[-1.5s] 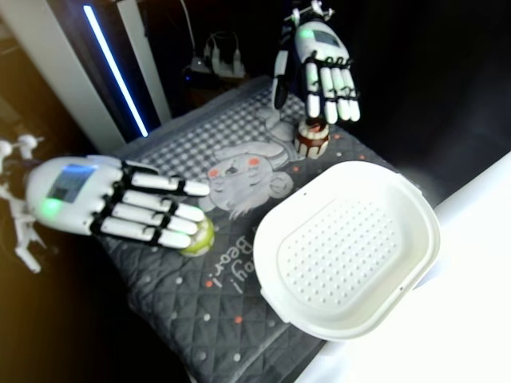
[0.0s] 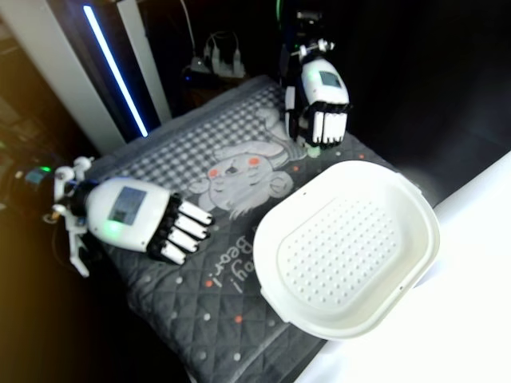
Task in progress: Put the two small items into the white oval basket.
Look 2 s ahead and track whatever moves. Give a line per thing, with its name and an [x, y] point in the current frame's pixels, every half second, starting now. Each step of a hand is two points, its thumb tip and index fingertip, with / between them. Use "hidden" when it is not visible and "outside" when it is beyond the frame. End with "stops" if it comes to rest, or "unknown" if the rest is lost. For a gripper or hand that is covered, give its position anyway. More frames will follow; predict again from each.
green and white toy cake: hidden hidden [209, 211] [275, 227] [331, 296]
brown and white toy cake: [312, 138] [325, 131] [338, 124] [353, 170] [386, 198]
left robot hand: [184, 214]/[212, 222] [204, 201]/[238, 202] [224, 188]/[264, 183] [289, 204]/[333, 195] [308, 171]/[359, 180]
right robot hand: [292, 137]/[315, 144] [305, 137]/[329, 139] [317, 137]/[343, 133] [324, 178]/[382, 195] [316, 163]/[398, 207]

